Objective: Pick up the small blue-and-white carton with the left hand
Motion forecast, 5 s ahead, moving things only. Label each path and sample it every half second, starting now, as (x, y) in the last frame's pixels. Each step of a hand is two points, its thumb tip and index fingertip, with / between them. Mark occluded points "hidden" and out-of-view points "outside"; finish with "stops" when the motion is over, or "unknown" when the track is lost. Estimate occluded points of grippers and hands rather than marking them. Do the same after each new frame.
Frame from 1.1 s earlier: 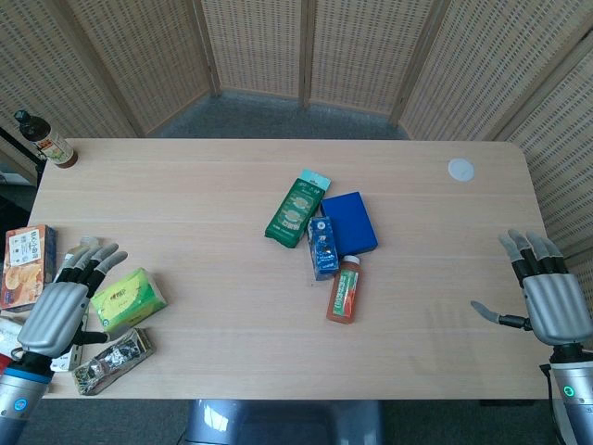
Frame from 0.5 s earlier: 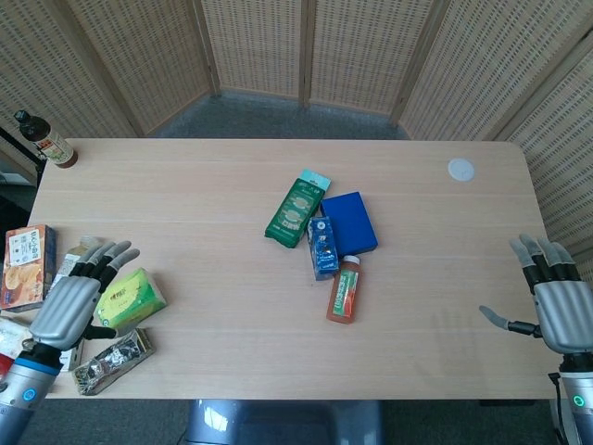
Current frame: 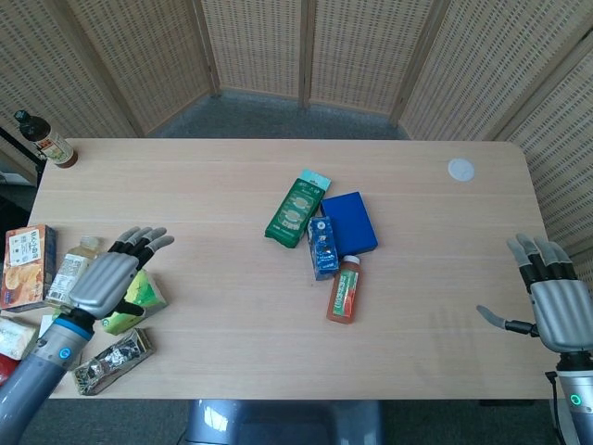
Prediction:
small blue-and-white carton: (322, 248) (322, 248) (322, 248) (322, 248) (322, 248) (322, 248) (318, 246) (304, 241) (297, 225) (299, 197) (296, 167)
green wipes pack: (296, 210) (296, 210) (296, 210) (296, 210) (296, 210) (296, 210) (295, 209) (290, 206) (285, 203) hidden (284, 209)
left robot hand: (159, 305)/(174, 239) (214, 283)/(230, 219) (242, 274)/(269, 220) (267, 274)/(312, 229) (284, 273)/(332, 236) (305, 270)/(352, 236) (311, 274)/(343, 254) (308, 270)/(331, 254) (304, 254)/(325, 238) (310, 226)/(326, 203) (307, 190)/(315, 159)
right robot hand: (476, 306)/(508, 240) (488, 308)/(522, 242) (490, 307)/(523, 241) (499, 308)/(537, 242) (512, 309)/(553, 242) (524, 311)/(568, 244) (527, 313)/(573, 245) (528, 314)/(574, 246) (521, 314)/(565, 246) (511, 313)/(552, 246) (507, 316)/(546, 249)

